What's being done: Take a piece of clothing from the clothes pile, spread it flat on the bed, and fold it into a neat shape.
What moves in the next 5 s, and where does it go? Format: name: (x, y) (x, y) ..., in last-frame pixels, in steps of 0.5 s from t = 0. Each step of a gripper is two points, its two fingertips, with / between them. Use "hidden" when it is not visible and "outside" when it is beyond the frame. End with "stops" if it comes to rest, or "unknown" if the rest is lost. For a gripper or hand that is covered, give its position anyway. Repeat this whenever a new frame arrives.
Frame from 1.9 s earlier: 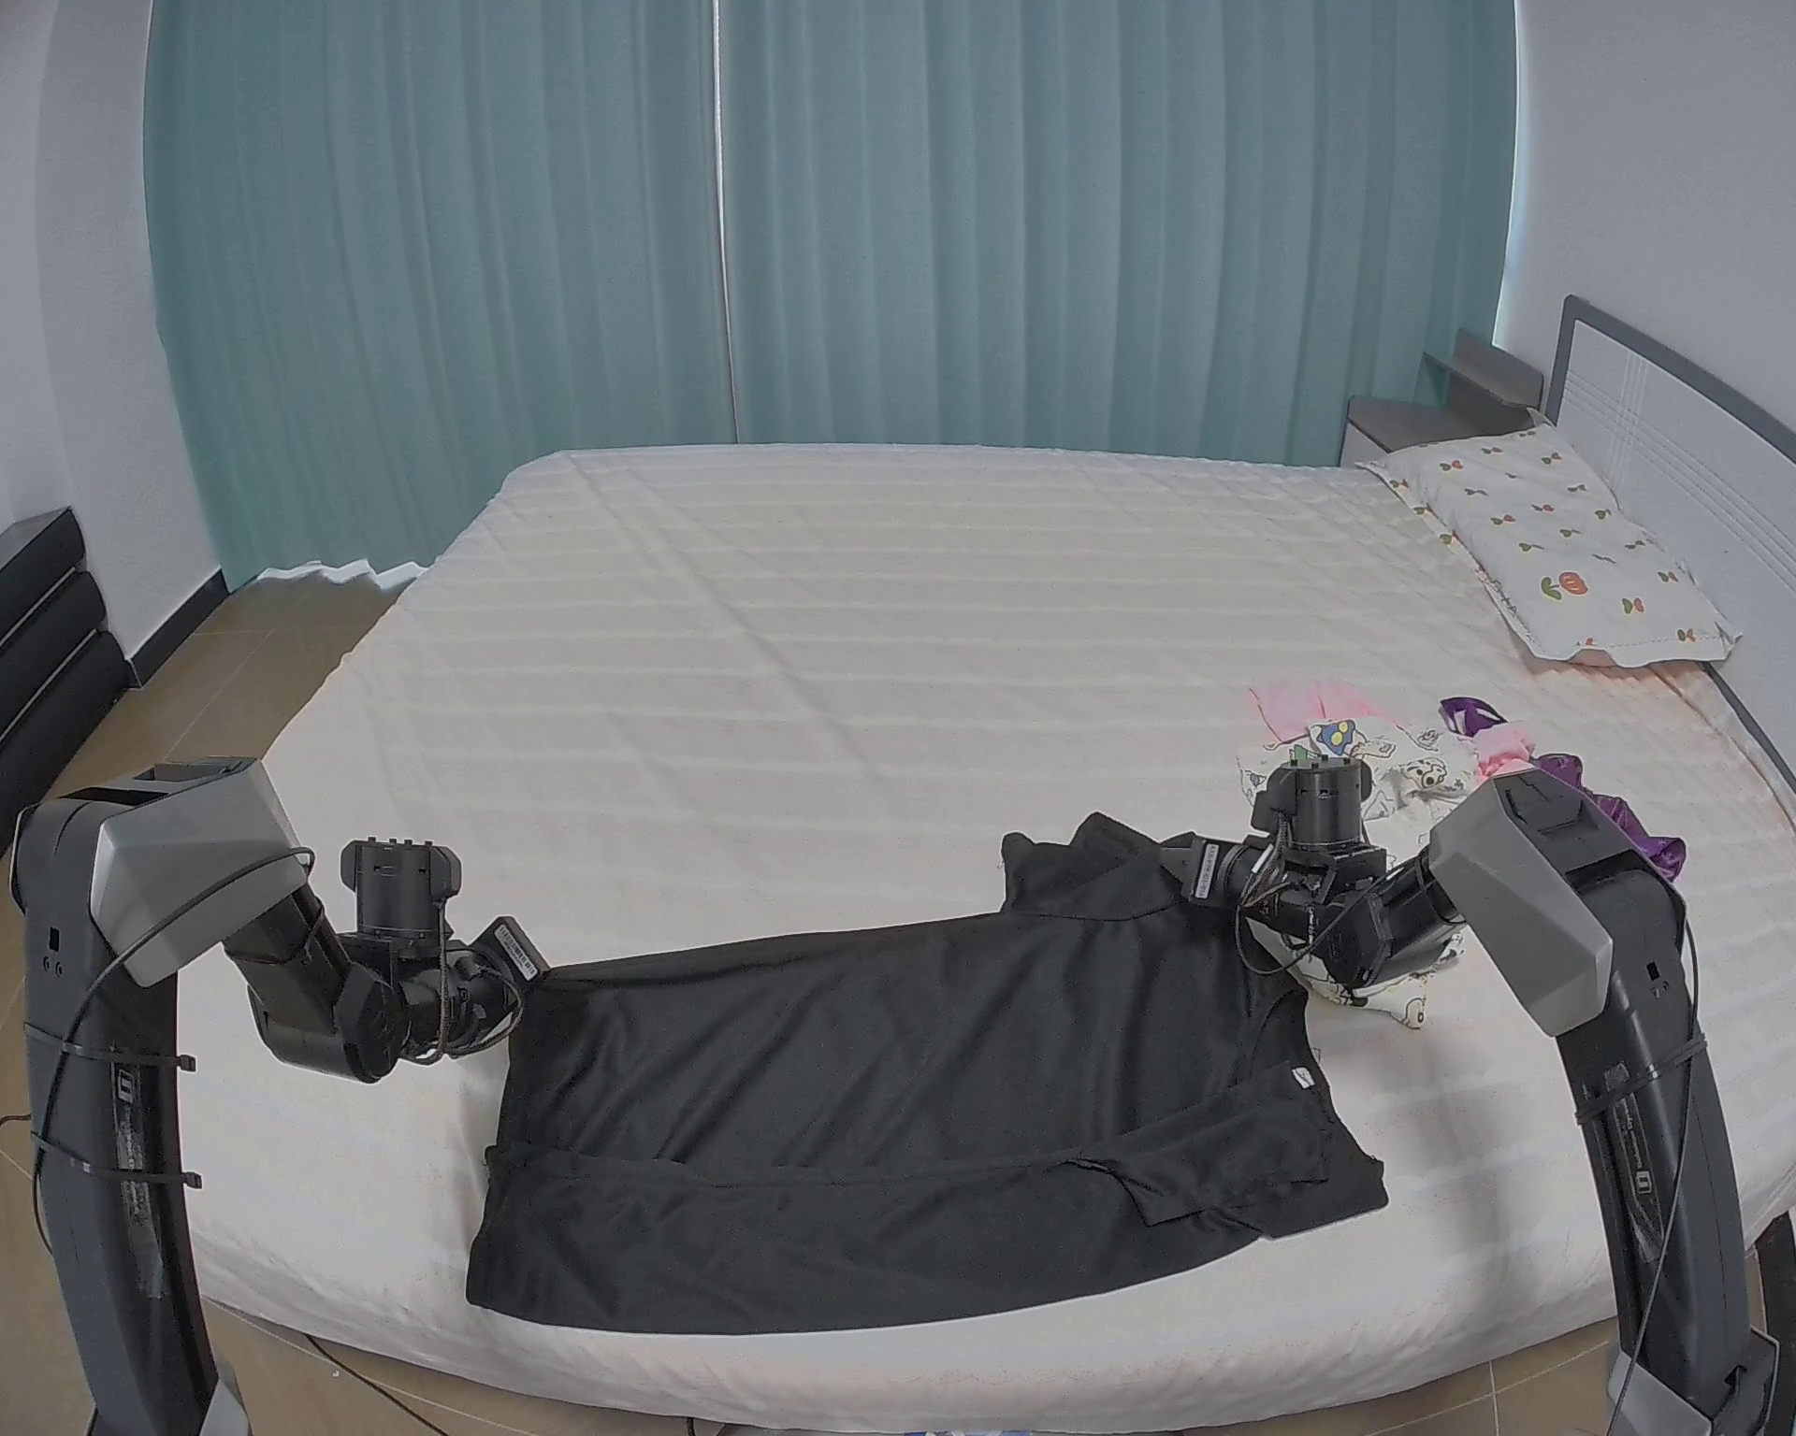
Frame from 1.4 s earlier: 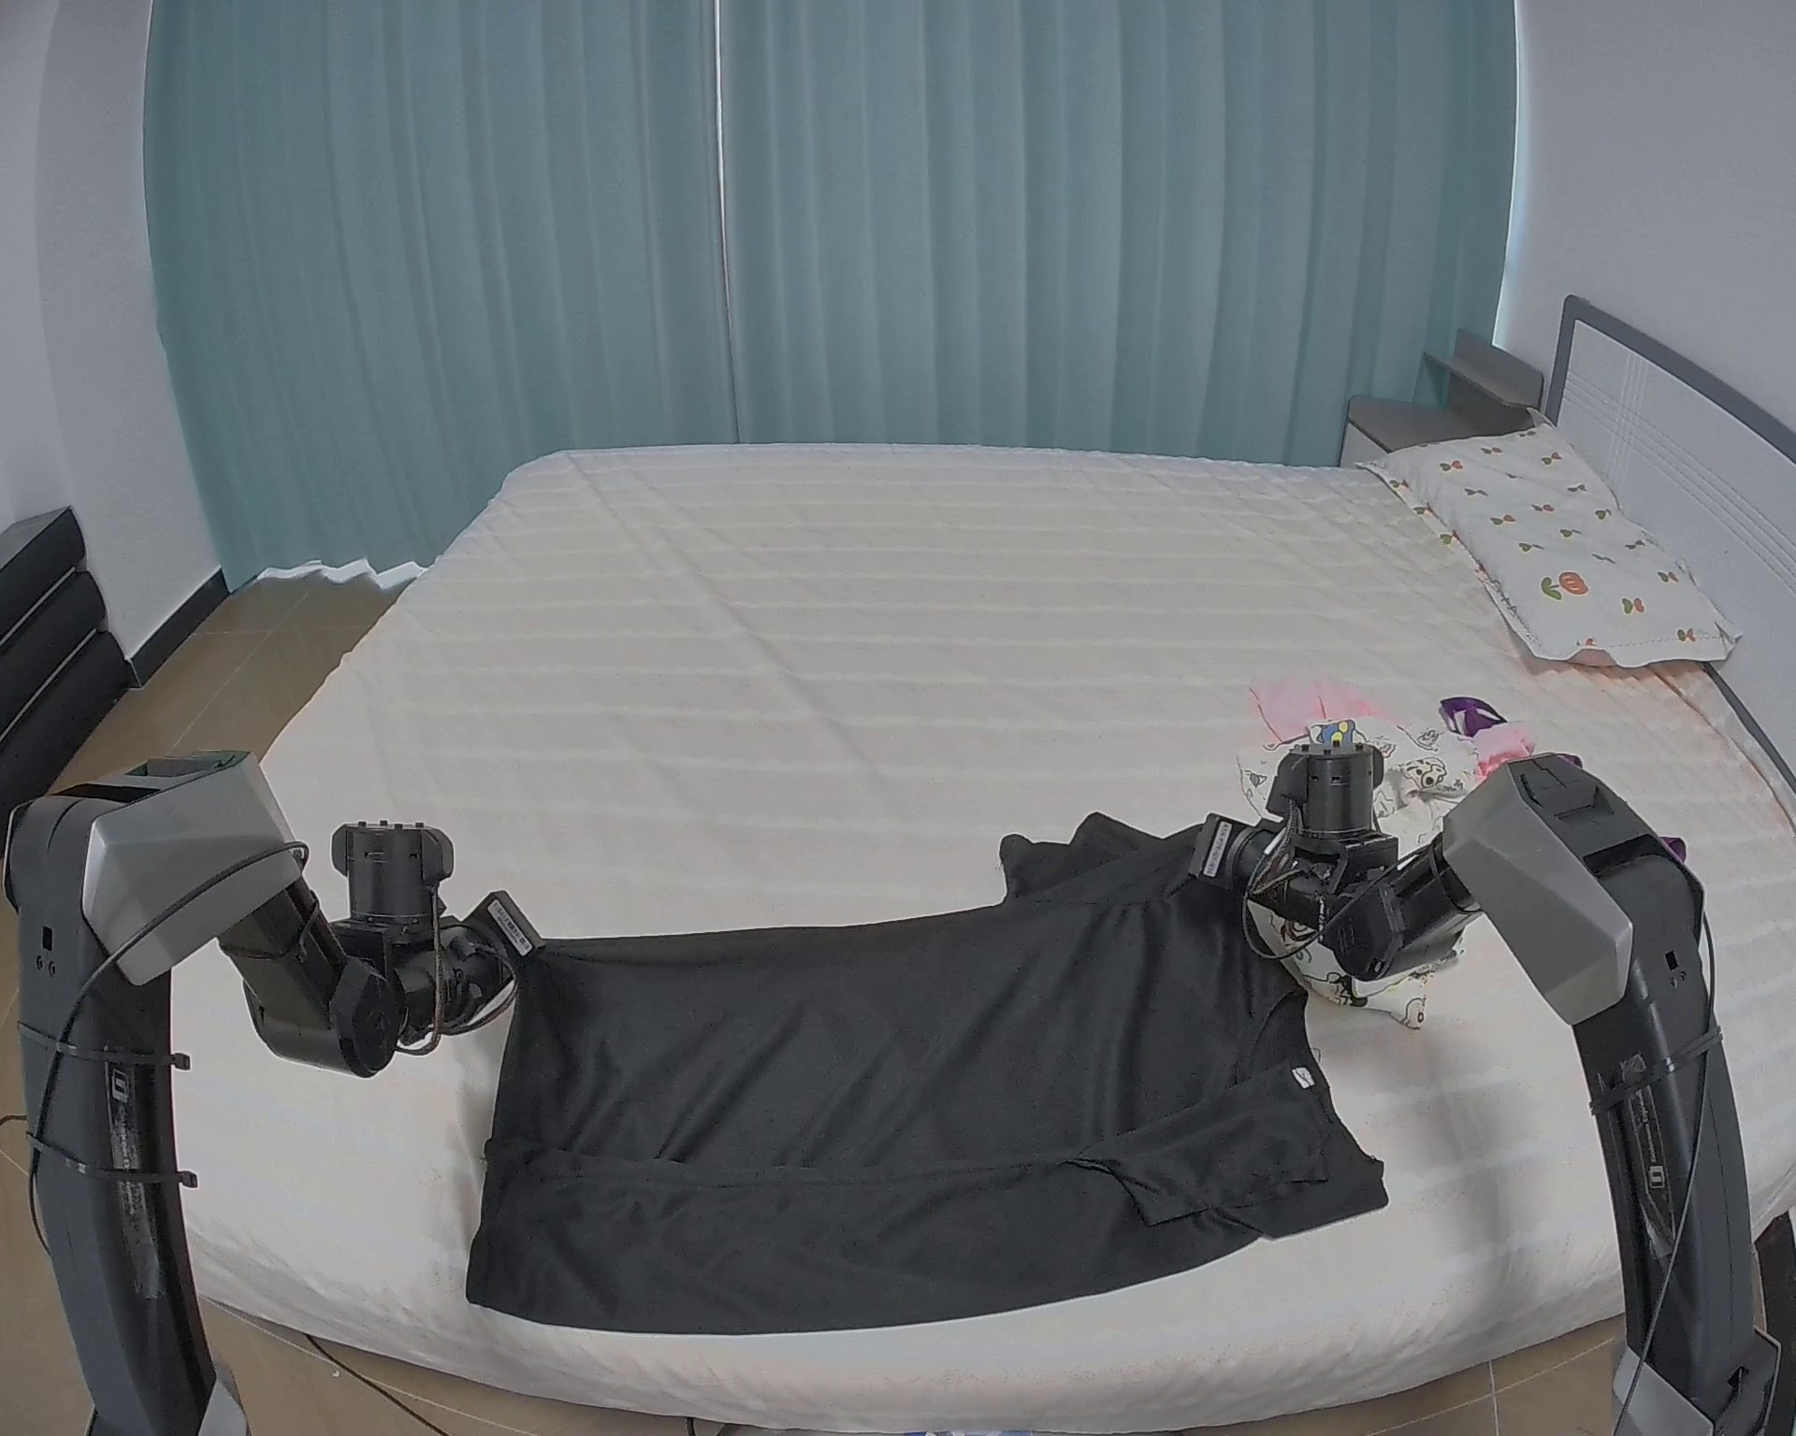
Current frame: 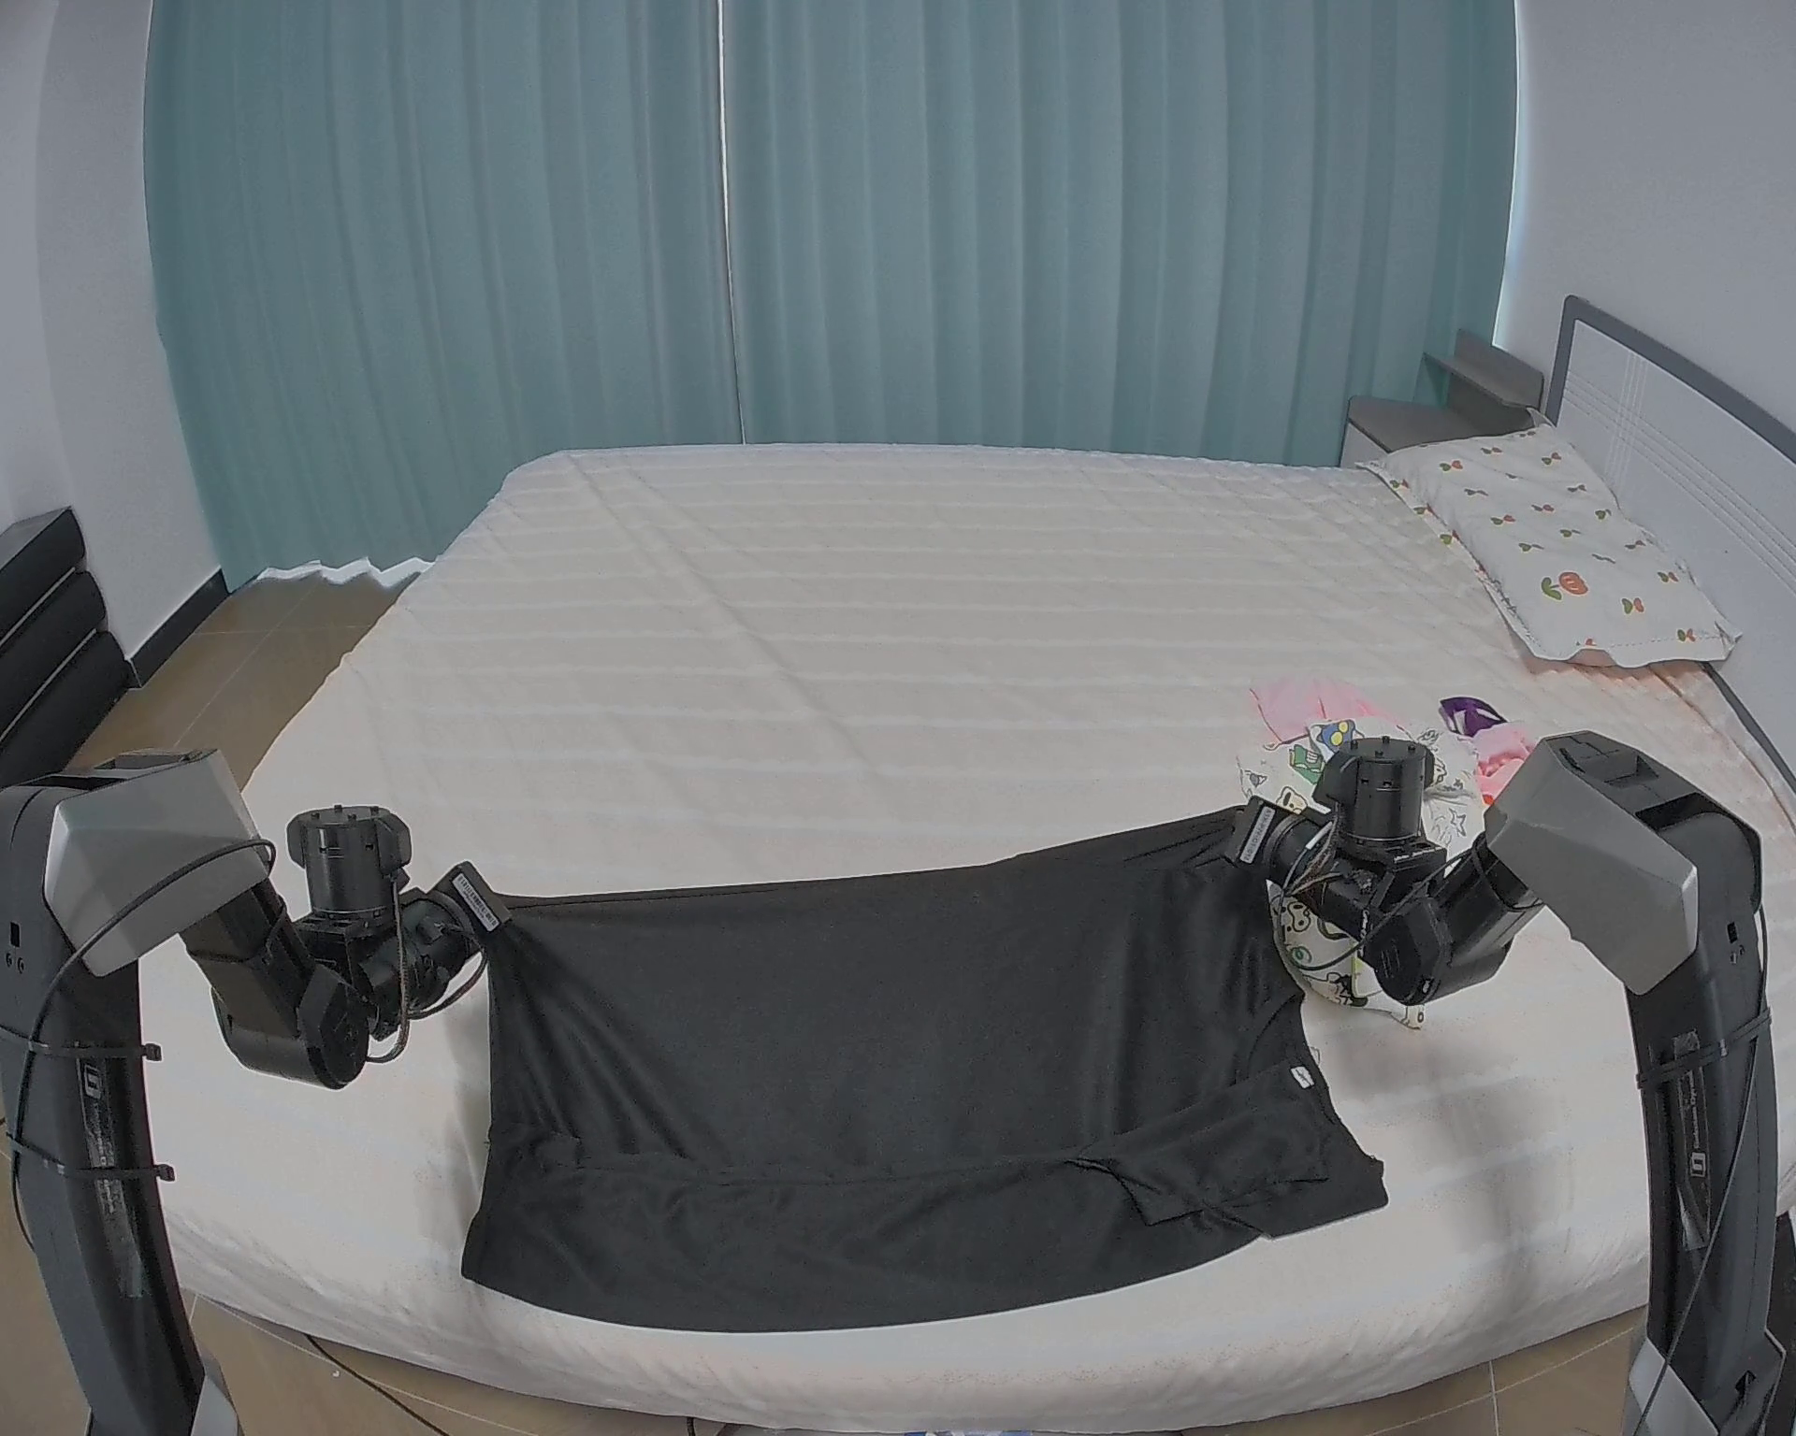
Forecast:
black shirt: (904, 1071) (905, 1082) (905, 1092) (906, 1102) (914, 1127) (921, 1152) (926, 1168) stops
robot's left gripper: (489, 907)/(494, 903) (485, 915)/(490, 912) (480, 923)/(485, 919) (488, 966)/(493, 964) (477, 1029)/(483, 1027) (491, 1110)/(497, 1109) (481, 1149)/(506, 1145) (416, 1140)/(511, 1098) (438, 1060)/(504, 981) (454, 1077)/(520, 999) (453, 1090)/(520, 1013)
robot's right gripper: (1253, 811)/(1258, 813) (1265, 822)/(1270, 824) (1246, 814)/(1251, 816) (1257, 858)/(1262, 860) (1281, 935)/(1287, 936) (1296, 1024)/(1301, 1025) (1290, 1054)/(1313, 1057) (1285, 993)/(1369, 1021) (1211, 969)/(1292, 1007) (1218, 1009)/(1255, 1026) (1269, 1042)/(1274, 1043)

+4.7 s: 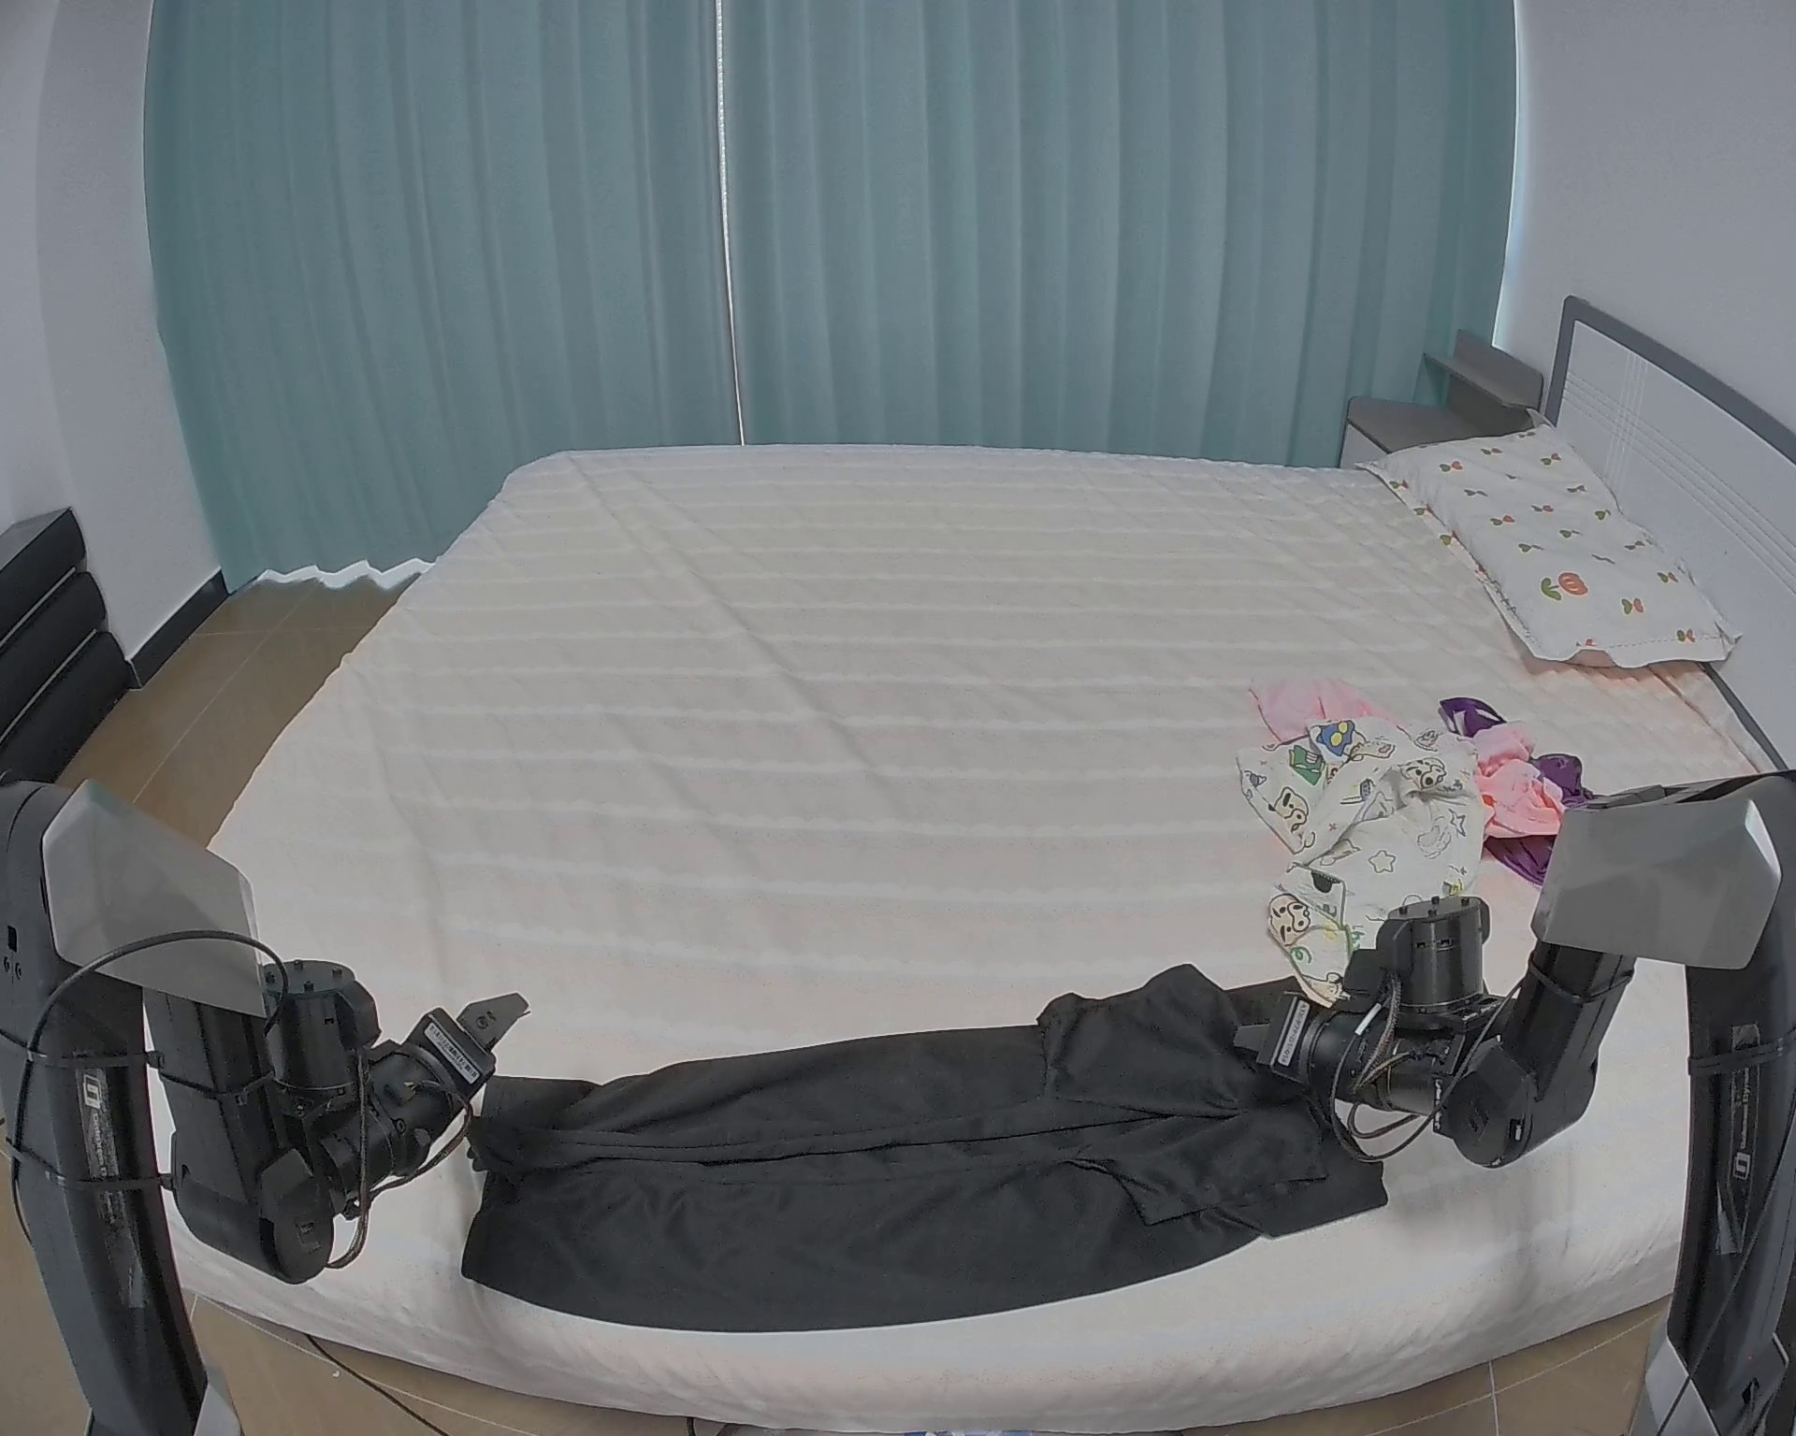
black shirt: (926, 1170) (926, 1170) (926, 1155) (924, 1119) (923, 1083) stops
robot's left gripper: (455, 1082)/(521, 1004) (452, 1097)/(520, 1020) (450, 1120)/(519, 1044) (475, 1149)/(553, 1081) (486, 1173)/(561, 1120) (483, 1200)/(489, 1198) (468, 1221)/(484, 1216) (406, 1134)/(499, 1081) (488, 1100)/(549, 993) (551, 1078)/(611, 967) (544, 1092)/(615, 995)
robot's right gripper: (1246, 1030)/(1250, 1032) (1253, 1037)/(1297, 1052) (1244, 1015)/(1330, 1046) stops

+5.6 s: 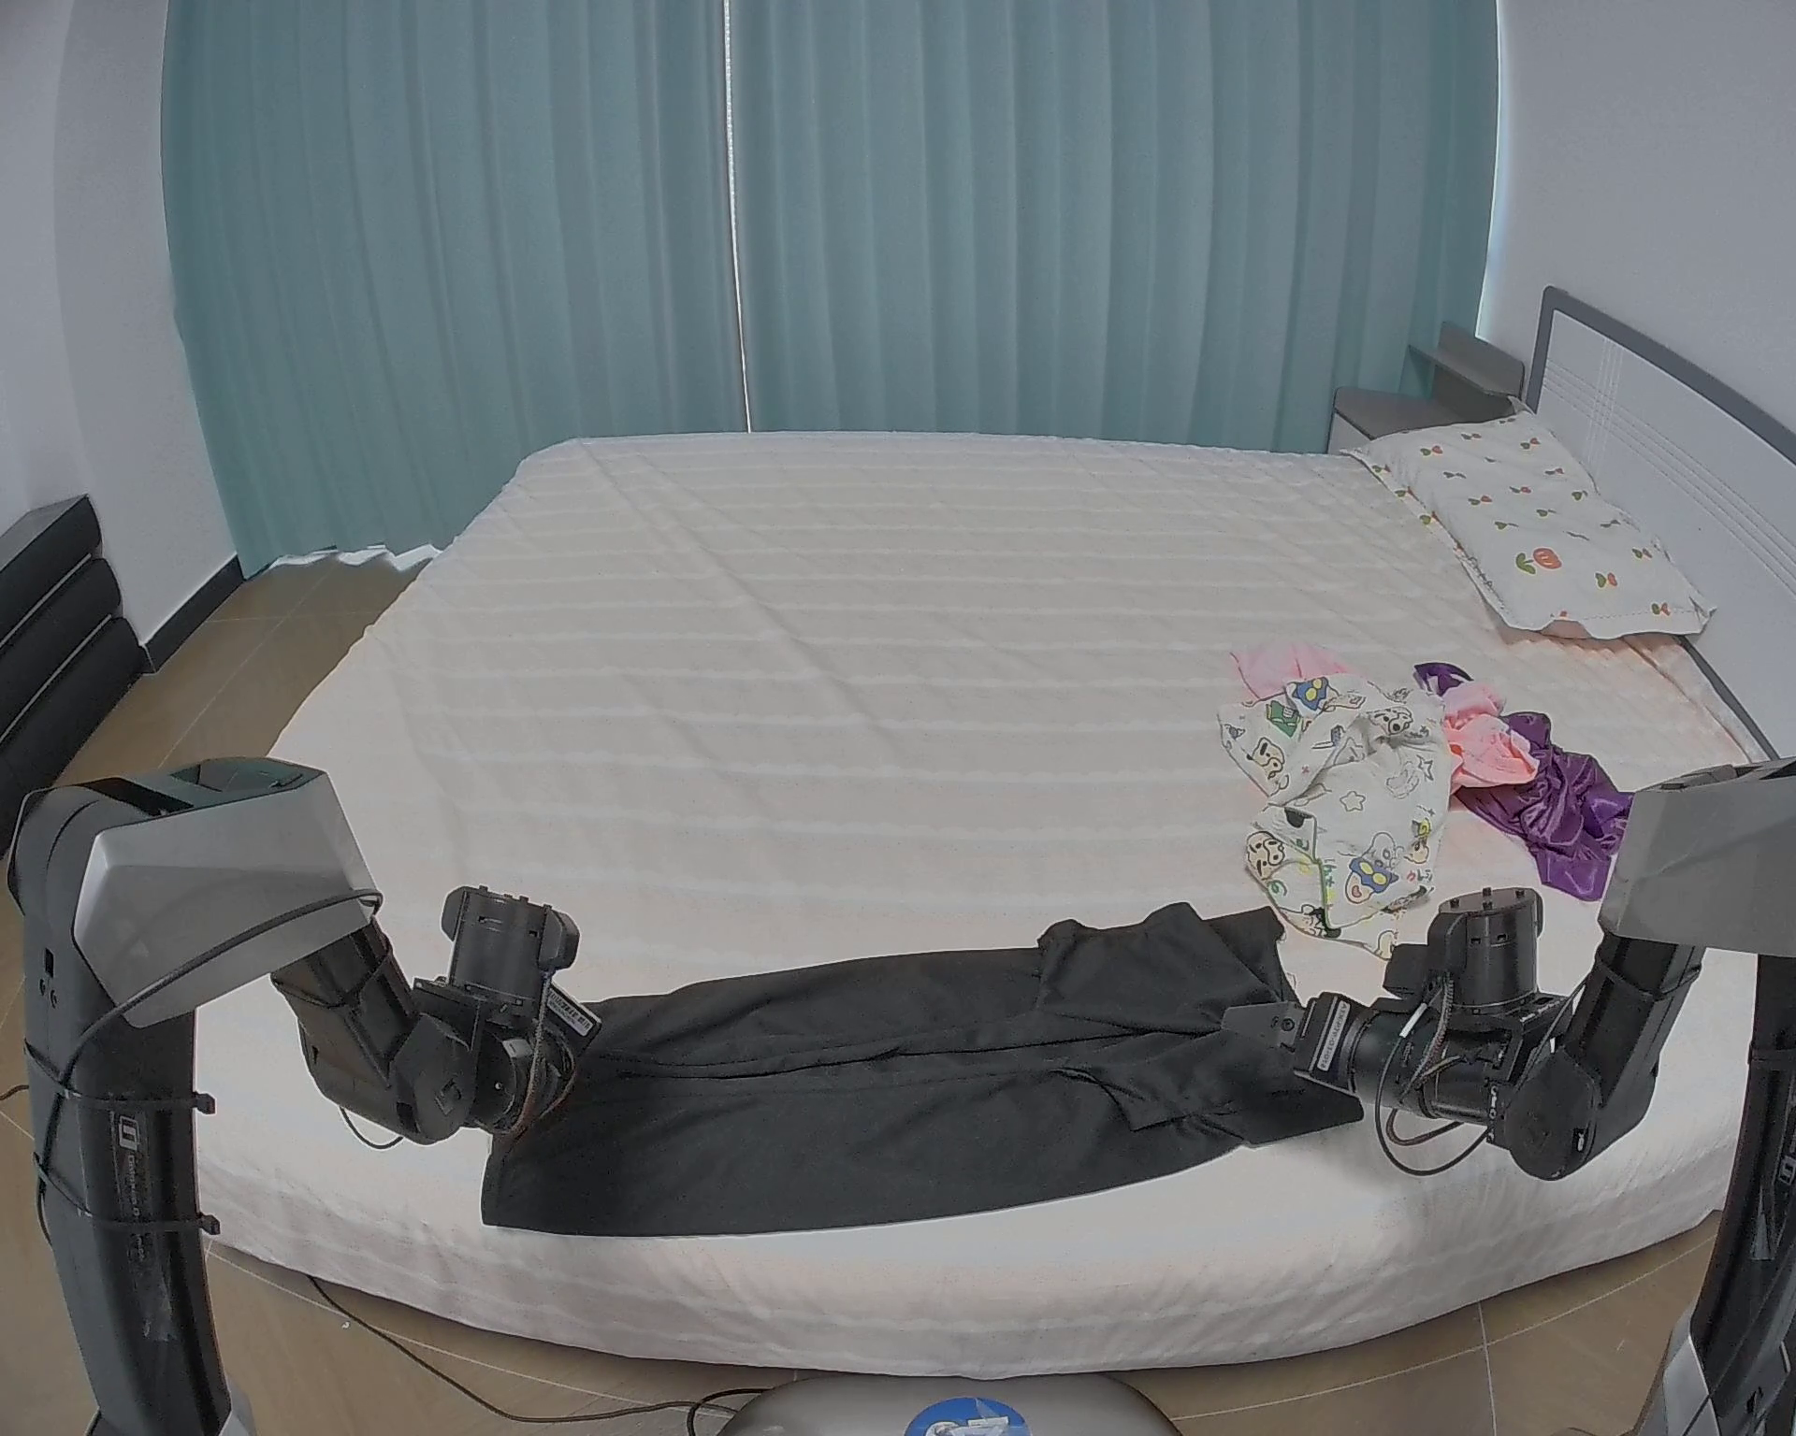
robot's left gripper: (555, 1054)/(559, 1049) (538, 1020)/(541, 1015) (495, 1073)/(561, 976) (501, 1078)/(569, 985) (521, 1061)/(525, 1055) (515, 1019)/(518, 1014) (512, 999)/(516, 994) (511, 996)/(515, 990) (510, 996)/(513, 990) (505, 976)/(509, 970) (478, 897)/(480, 891)
robot's right gripper: (1232, 1012)/(1318, 1048) (1214, 1014)/(1300, 1054) (1209, 1024)/(1295, 1062) (1205, 1030)/(1292, 1067) (1205, 1029)/(1291, 1067) (1198, 988)/(1279, 1043) (1189, 935)/(1266, 1000) (1193, 928)/(1270, 992) (1225, 986)/(1241, 999) (1246, 946)/(1250, 949) (1260, 849)/(1264, 853)

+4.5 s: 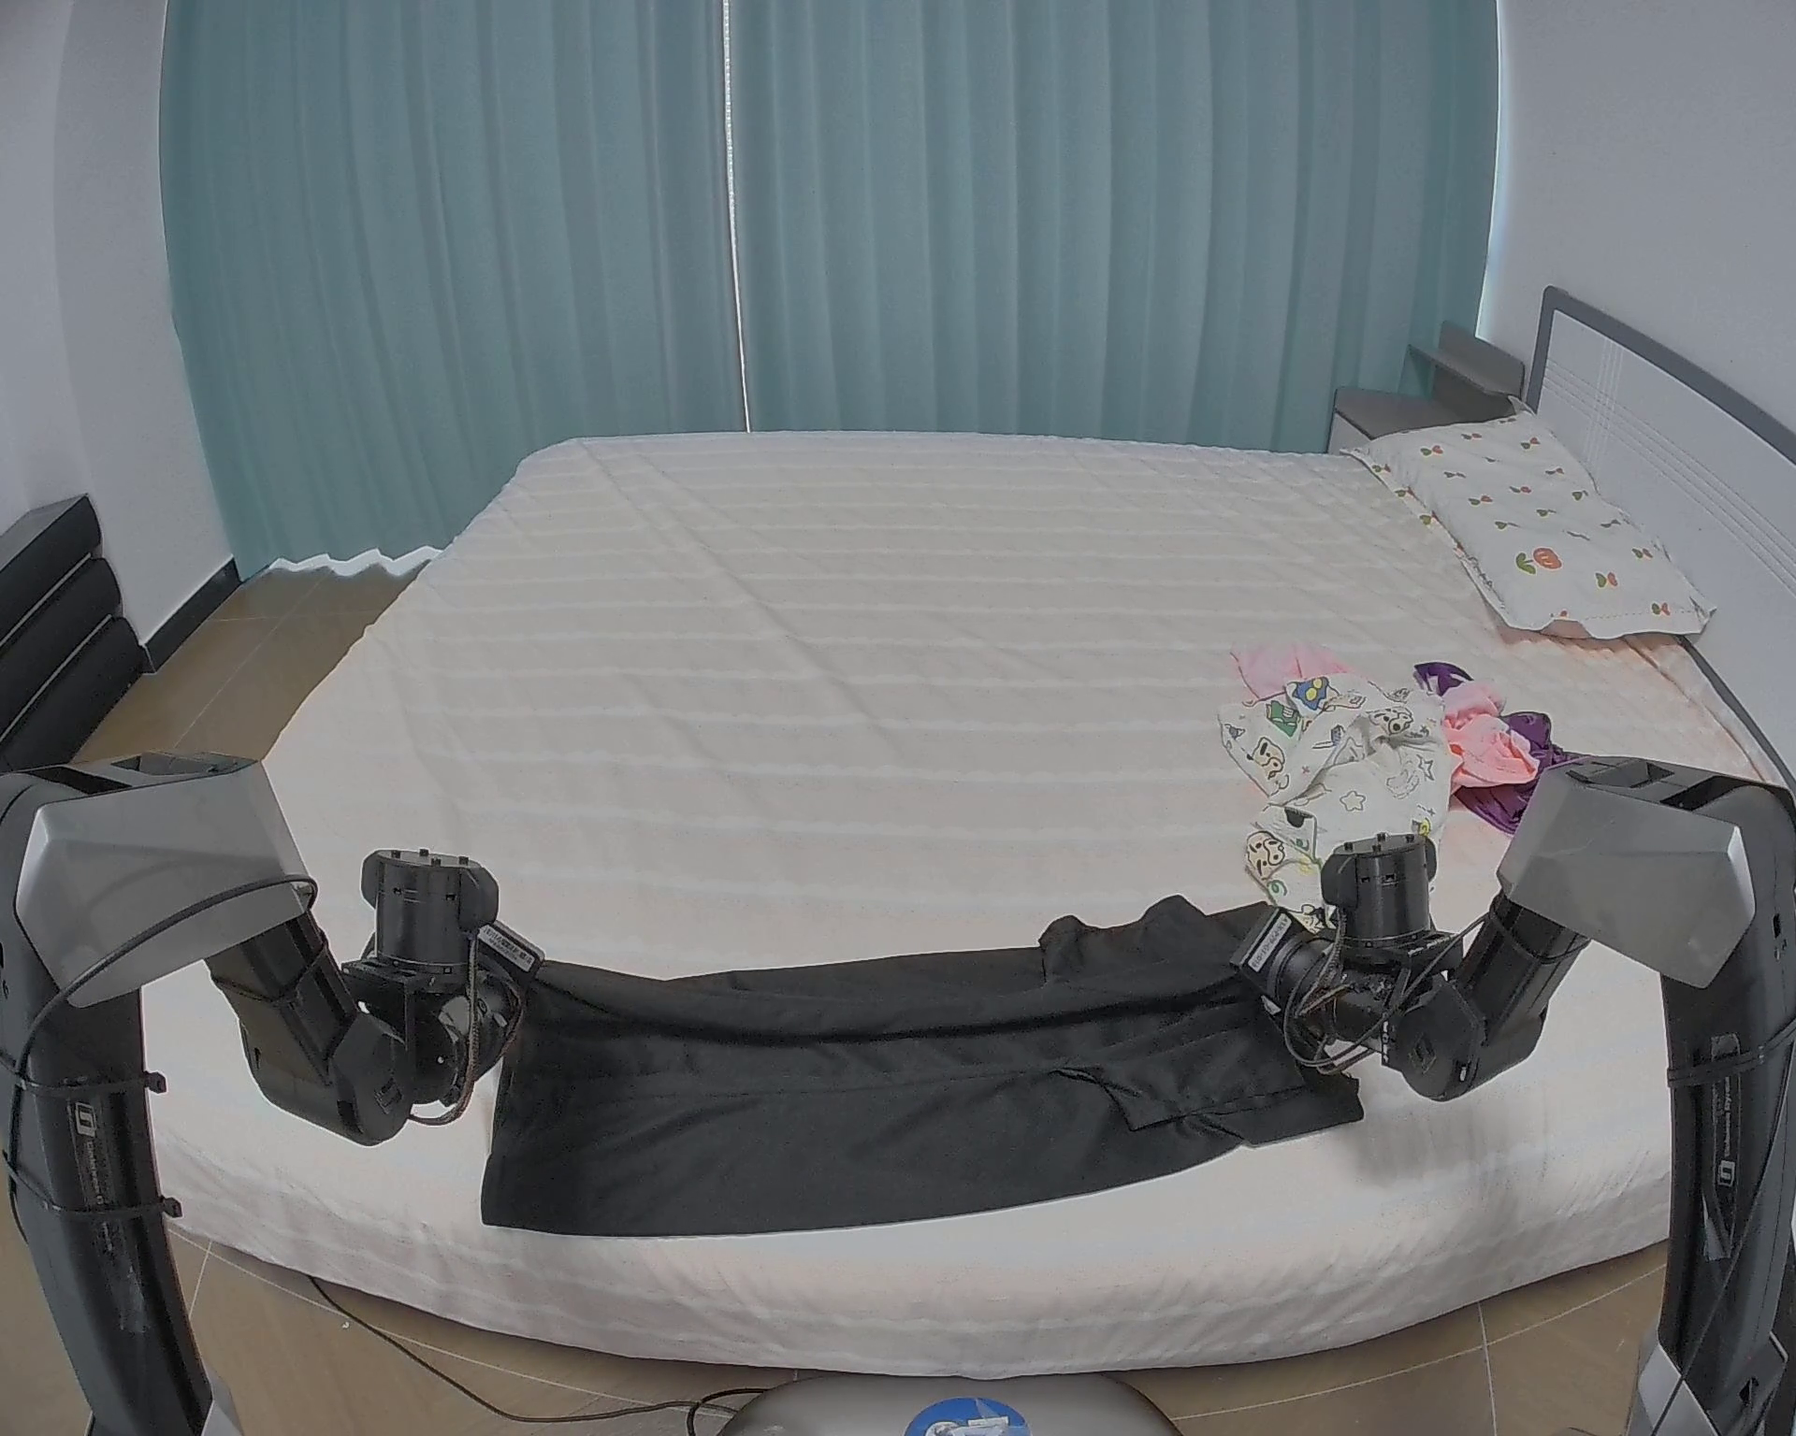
robot's left gripper: (503, 973)/(506, 967) (476, 901)/(479, 895) (494, 1027)/(498, 1022) (506, 1084)/(511, 1079) (473, 1131)/(556, 1058) (489, 1101)/(548, 1007) (491, 1100)/(549, 1005) (493, 1103)/(552, 1009) (493, 1103)/(552, 1009) (493, 1103)/(552, 1009) (480, 1091)/(540, 998)
robot's right gripper: (1246, 941)/(1250, 944) (1260, 851)/(1264, 855) (1267, 958)/(1272, 961) (1270, 995)/(1275, 998) (1240, 940)/(1327, 986) (1216, 918)/(1300, 967) (1170, 913)/(1261, 943) (1166, 926)/(1241, 948) (1234, 956)/(1239, 958) (1255, 964)/(1261, 966) (1240, 933)/(1325, 984)

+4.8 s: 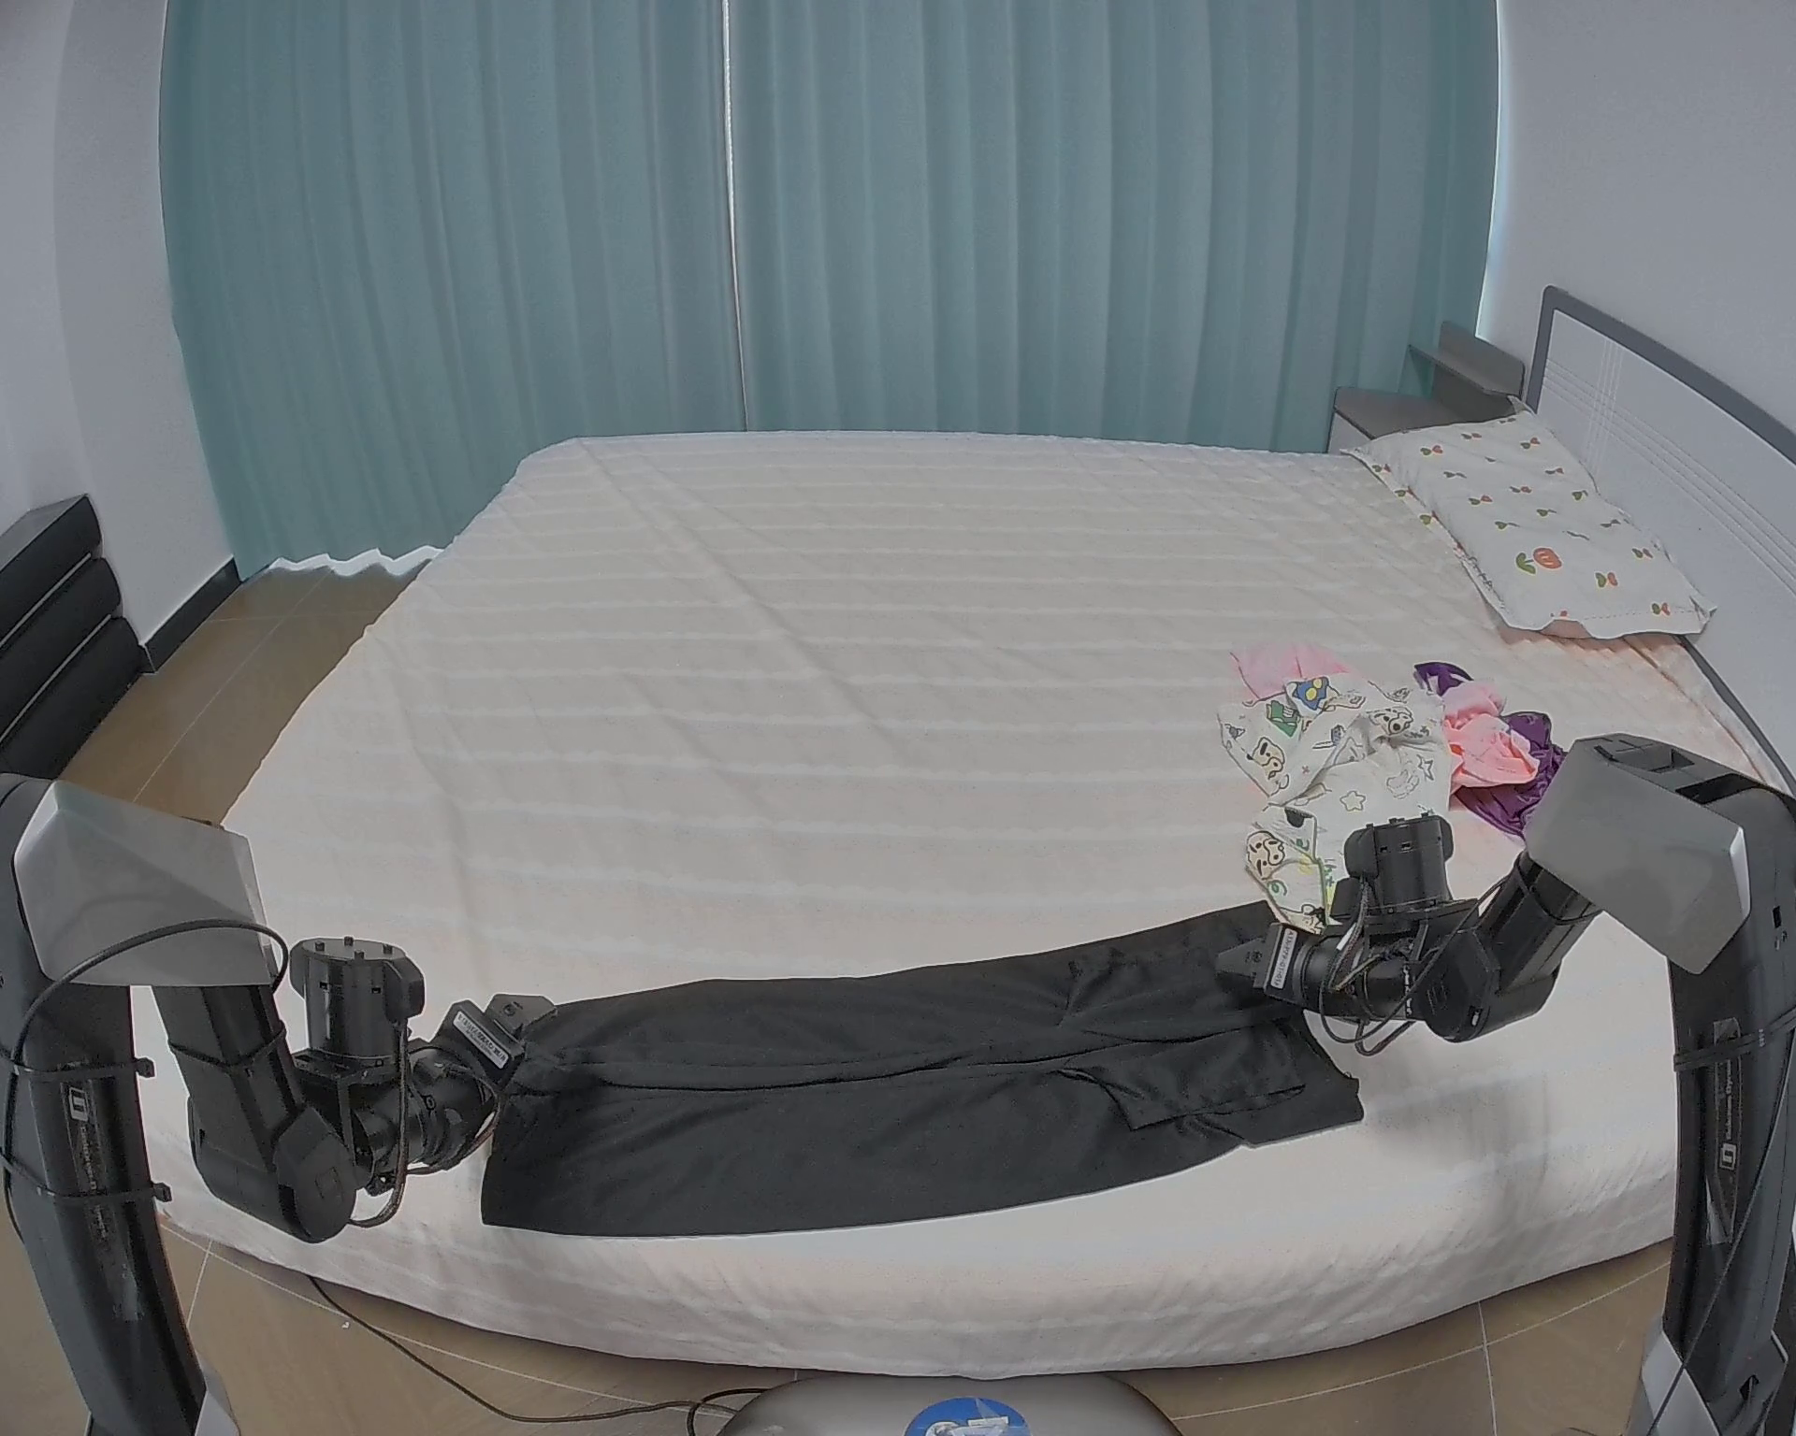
robot's left gripper: (491, 1102)/(551, 1008) (464, 1058)/(533, 970) (480, 987)/(565, 927) (491, 1024)/(575, 968) (524, 1003)/(529, 1000) (492, 974)/(496, 970) (488, 970)/(492, 966) (464, 974)/(529, 888) (562, 1007)/(640, 924) (578, 1064)/(674, 1000) (555, 1096)/(664, 1052)
robot's right gripper: (1224, 949)/(1303, 979) (1255, 928)/(1334, 995) (1243, 954)/(1324, 1020) (1241, 965)/(1324, 1028) (1243, 966)/(1325, 1029) (1247, 965)/(1329, 1029) (1246, 966)/(1329, 1029) stops

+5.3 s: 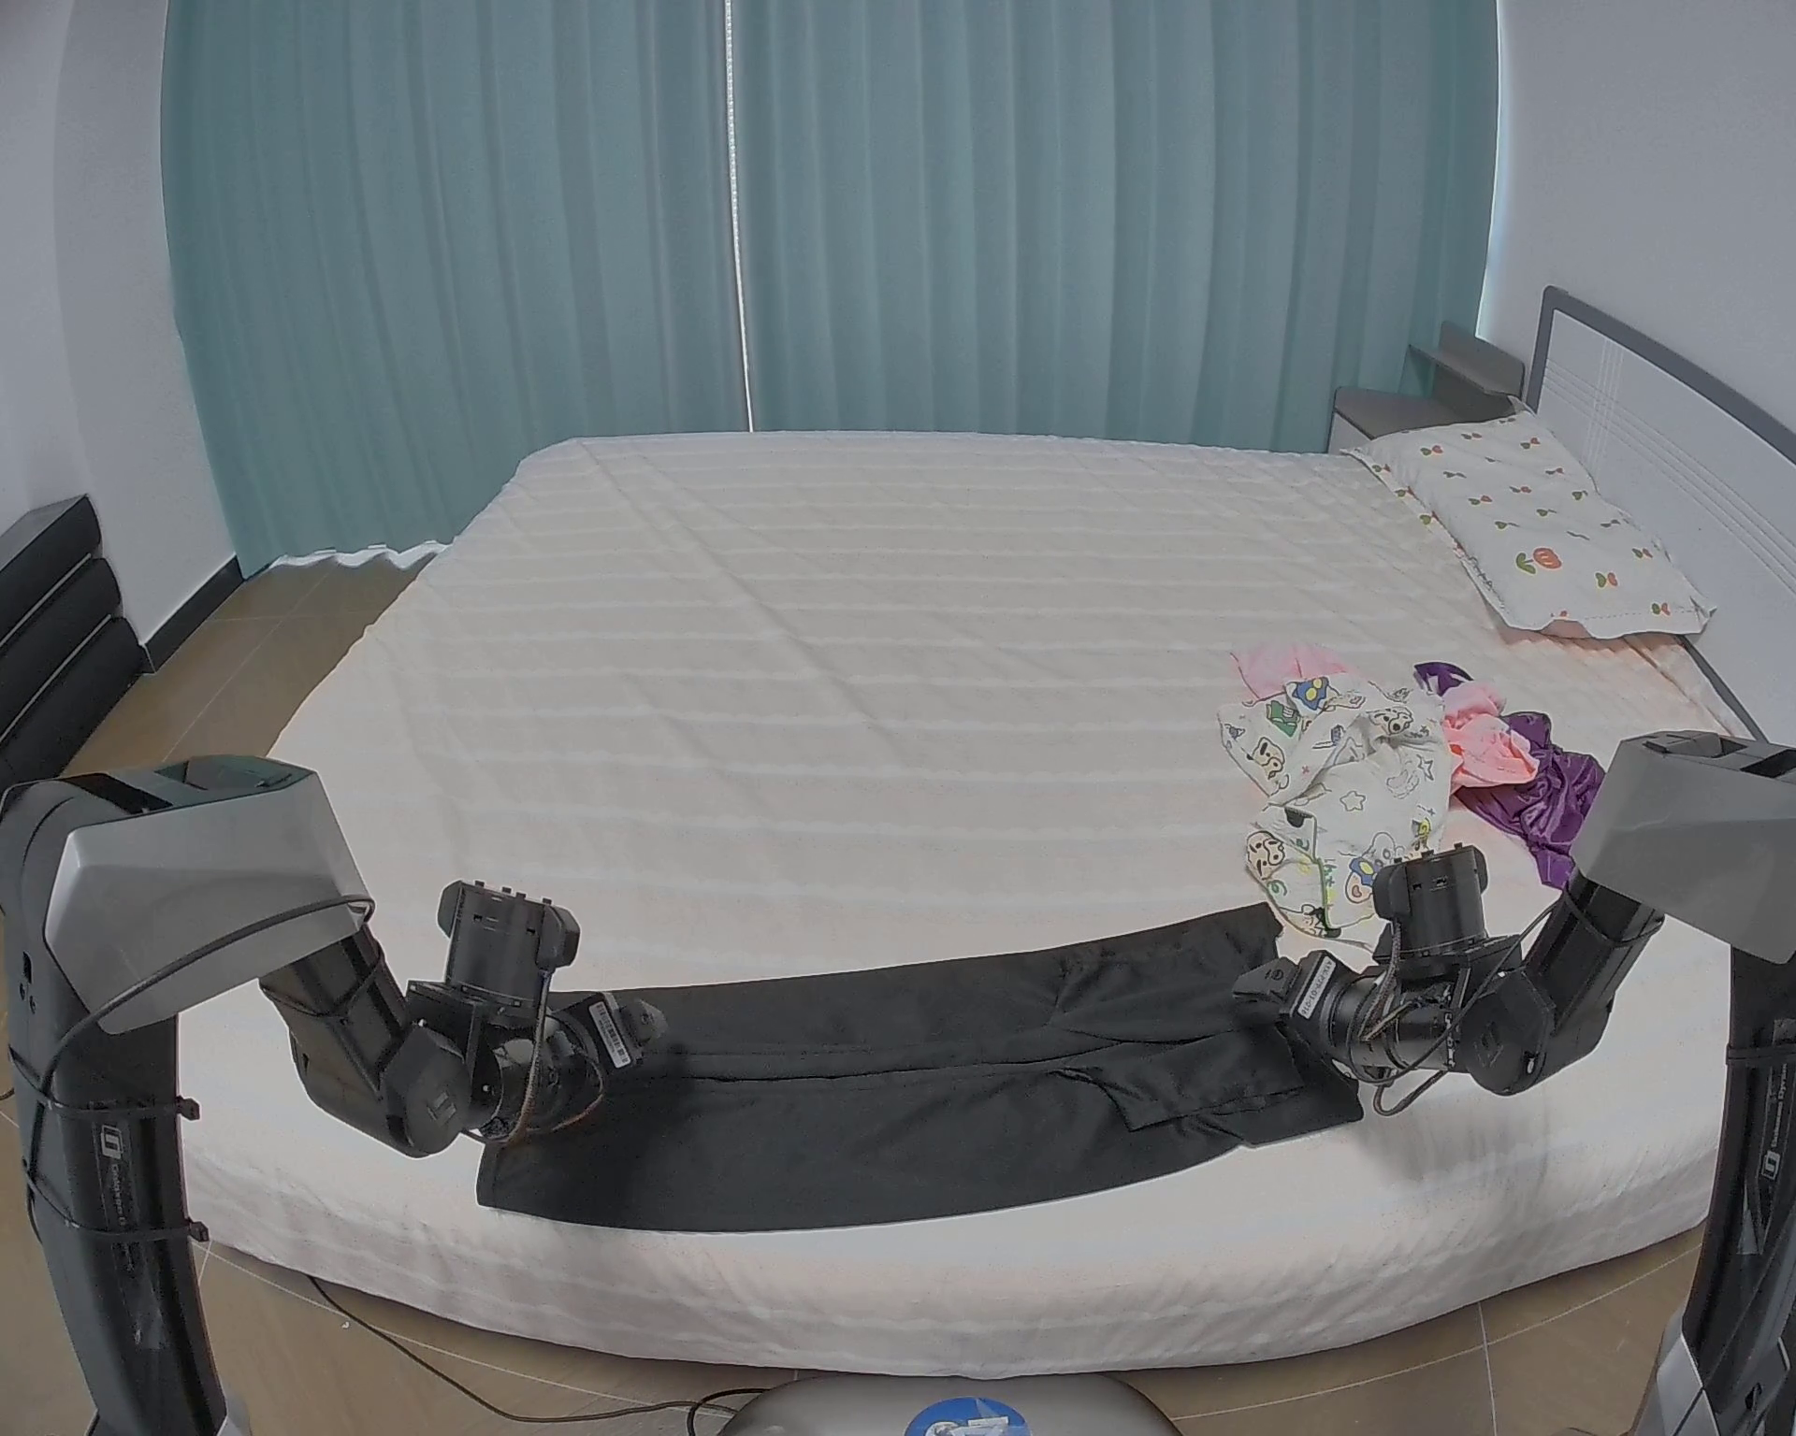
robot's left gripper: (554, 1068)/(661, 1015) (636, 987)/(727, 907) (700, 1042)/(797, 972) (694, 1094)/(802, 1036) (655, 1048)/(759, 981) (560, 1094)/(666, 1043) (518, 1061)/(624, 1005) (527, 1050)/(625, 991) (486, 1038)/(581, 981) (472, 1036)/(563, 990) (493, 1066)/(586, 1032)

